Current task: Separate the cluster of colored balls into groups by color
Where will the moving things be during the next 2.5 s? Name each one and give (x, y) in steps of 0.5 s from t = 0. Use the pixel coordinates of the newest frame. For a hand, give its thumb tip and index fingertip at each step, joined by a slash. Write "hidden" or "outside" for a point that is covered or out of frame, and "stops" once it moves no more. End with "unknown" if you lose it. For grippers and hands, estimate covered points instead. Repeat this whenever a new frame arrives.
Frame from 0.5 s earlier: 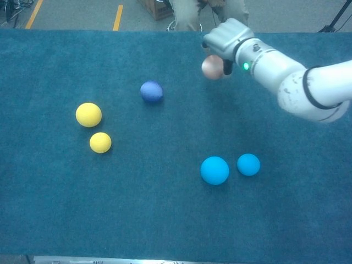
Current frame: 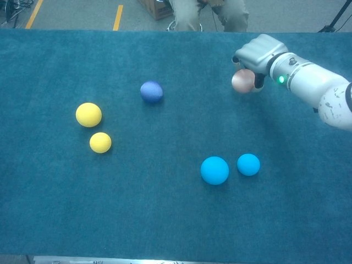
pale pink ball: (244, 81) (242, 89) (232, 86) stops
robot hand: (253, 90)/(238, 68) (254, 93)/(238, 74) (255, 87)/(239, 68) (268, 71)/(254, 45) (326, 51)/(313, 18) outside

